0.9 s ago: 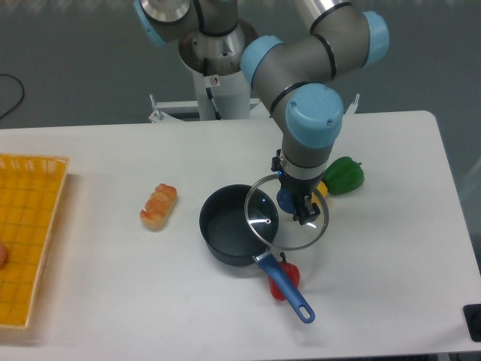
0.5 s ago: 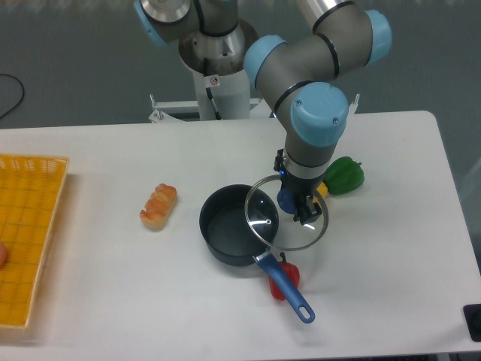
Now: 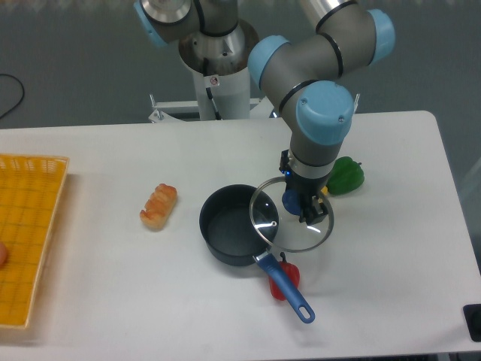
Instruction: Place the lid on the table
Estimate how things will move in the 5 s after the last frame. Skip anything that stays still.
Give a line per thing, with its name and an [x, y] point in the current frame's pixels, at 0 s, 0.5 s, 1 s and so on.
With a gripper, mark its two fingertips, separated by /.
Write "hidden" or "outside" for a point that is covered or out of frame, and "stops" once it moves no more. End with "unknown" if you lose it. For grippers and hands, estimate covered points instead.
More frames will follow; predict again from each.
glass lid with blue knob: [292, 214] [311, 224] [327, 233] [335, 241] [340, 244] [340, 245] [338, 246] [335, 246] stops
gripper: [300, 217]/[289, 194] [321, 225]/[308, 202] [338, 238]/[325, 215] [346, 243]/[333, 221] [350, 248]/[336, 226] [349, 248]/[336, 227] [347, 249]/[335, 228] [345, 249]/[332, 228] stops

